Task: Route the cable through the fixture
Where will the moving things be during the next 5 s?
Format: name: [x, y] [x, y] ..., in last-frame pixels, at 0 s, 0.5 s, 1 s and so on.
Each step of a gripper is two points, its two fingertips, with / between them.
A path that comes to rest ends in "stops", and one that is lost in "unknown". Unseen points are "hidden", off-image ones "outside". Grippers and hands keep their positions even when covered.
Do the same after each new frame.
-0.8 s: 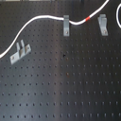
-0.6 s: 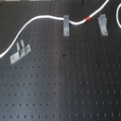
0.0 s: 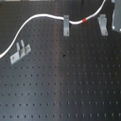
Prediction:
robot gripper: [114, 2]/[113, 0] [110, 4]/[110, 2] [106, 6]/[106, 4] [102, 8]/[101, 6] [96, 10]/[96, 8] [94, 12]/[94, 10] [89, 14]/[90, 12] [85, 12]/[85, 10] [84, 6]/[84, 4] [83, 12]/[83, 10] [82, 18]/[82, 16]

